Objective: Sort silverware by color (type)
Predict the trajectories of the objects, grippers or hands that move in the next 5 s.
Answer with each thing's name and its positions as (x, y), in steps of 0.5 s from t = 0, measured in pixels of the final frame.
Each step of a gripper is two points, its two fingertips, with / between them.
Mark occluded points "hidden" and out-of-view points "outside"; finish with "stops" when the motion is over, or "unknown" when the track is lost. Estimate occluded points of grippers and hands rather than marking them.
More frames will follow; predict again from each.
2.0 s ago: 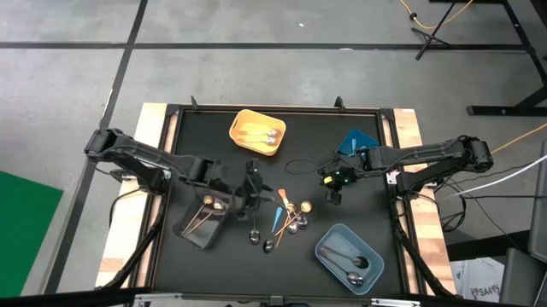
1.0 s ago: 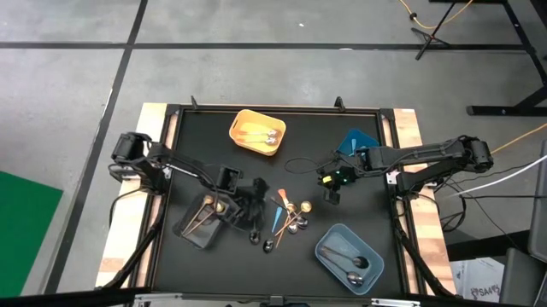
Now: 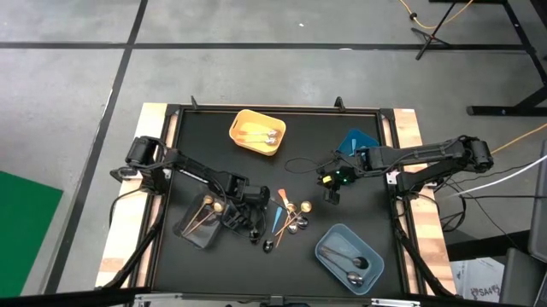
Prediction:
dark metal spoon: (255, 226) (259, 223) (265, 219) (271, 212) (282, 205) (296, 202) (306, 207) (325, 224) (340, 241) stops
left gripper: (250, 219)/(259, 217) (254, 218)/(260, 216) (259, 215)/(262, 214) (266, 209)/(268, 207) (277, 204)/(278, 201) (291, 202)/(292, 198) (301, 206)/(302, 203) (319, 224)/(320, 220) (335, 241)/(337, 237) stops
right gripper: (320, 177)/(318, 169) (320, 177)/(318, 169) (319, 177)/(318, 169) (317, 178)/(316, 169) (315, 179)/(314, 169) (315, 178)/(316, 168) (321, 173)/(322, 165) (327, 165)/(328, 157) (333, 160)/(334, 152) stops

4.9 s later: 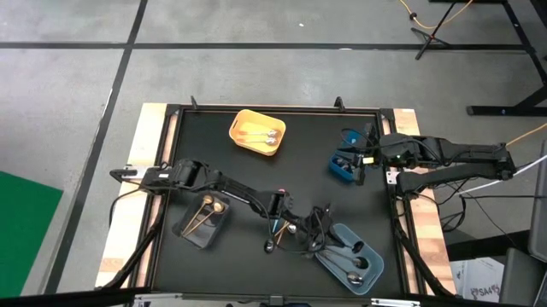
dark metal spoon: (344, 241) (344, 237) (345, 235) (348, 232) (348, 232) (348, 232) (344, 236) (341, 240) (344, 252) (345, 259) (345, 259)
left gripper: (339, 241)/(341, 238) (340, 238)/(342, 235) (346, 236)/(348, 233) (352, 236)/(354, 233) (352, 236)/(354, 233) (349, 236)/(350, 233) (346, 239)/(350, 234) (344, 242)/(350, 235) (345, 235)/(352, 228) (338, 225)/(345, 218) (309, 217)/(320, 212)

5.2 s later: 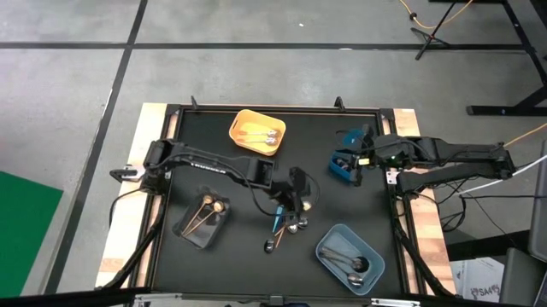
gold spoon: (293, 218) (293, 218) (293, 218) (293, 218) (293, 218) (293, 218) (297, 223) (297, 225) (299, 220) (274, 193) (227, 199)
left gripper: (294, 218)/(305, 215) (280, 227)/(292, 229) (274, 227)/(285, 232) (275, 227)/(284, 233) (275, 228)/(283, 235) (277, 229)/(282, 234) (280, 229)/(282, 232) (280, 229)/(282, 232) (281, 225)/(283, 228) (256, 200)/(258, 203) (211, 206)/(213, 208)

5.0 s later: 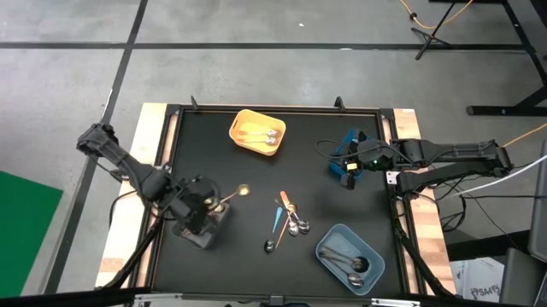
gold spoon: (227, 199) (200, 209) (196, 213) (198, 215) (202, 218) (205, 223) stops
left gripper: (211, 206)/(213, 208) (189, 216)/(191, 219) (187, 220)/(189, 223) (189, 224)/(192, 226) (189, 224)/(196, 228) (191, 222)/(201, 229) (199, 220)/(209, 227) (219, 215)/(229, 222) (250, 211)/(260, 218) (264, 216)/(274, 221) (267, 222)/(278, 226)

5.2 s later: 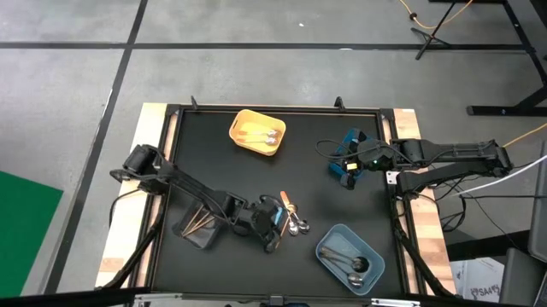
left gripper: (268, 224)/(279, 229) (268, 226)/(279, 229) (268, 226)/(279, 229) (269, 227)/(280, 230) (270, 229)/(281, 232) (271, 229)/(281, 233) (272, 231)/(282, 234) (273, 232)/(283, 235) (276, 232)/(284, 235) (278, 232)/(284, 235) (274, 228)/(279, 232)

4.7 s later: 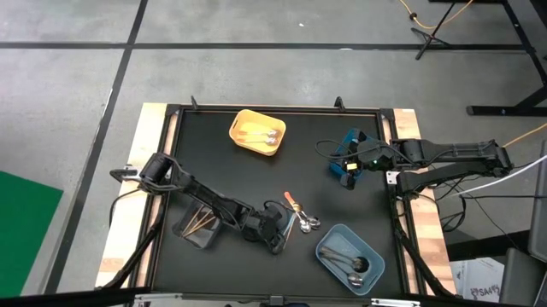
blue-handled spoon: (284, 233) (277, 225) (275, 223) (276, 223) (276, 222) (276, 220) (283, 203) (291, 176) (300, 157) (302, 152) (300, 152)
left gripper: (279, 232)/(285, 235) (272, 226)/(276, 229) (269, 224)/(273, 228) (270, 225)/(273, 228) (270, 224)/(273, 227) (269, 224)/(272, 226) (275, 209)/(278, 211) (284, 183)/(287, 185) (295, 163)/(297, 165) (297, 159)/(299, 161) (295, 157)/(298, 163)
right gripper: (330, 162)/(332, 153) (330, 162)/(332, 153) (330, 162)/(332, 153) (330, 162)/(332, 153) (330, 162)/(332, 153) (330, 162)/(332, 153) (329, 162)/(331, 153) (324, 159)/(326, 151) (310, 157)/(312, 150) (301, 158)/(303, 152) (297, 157)/(299, 153)

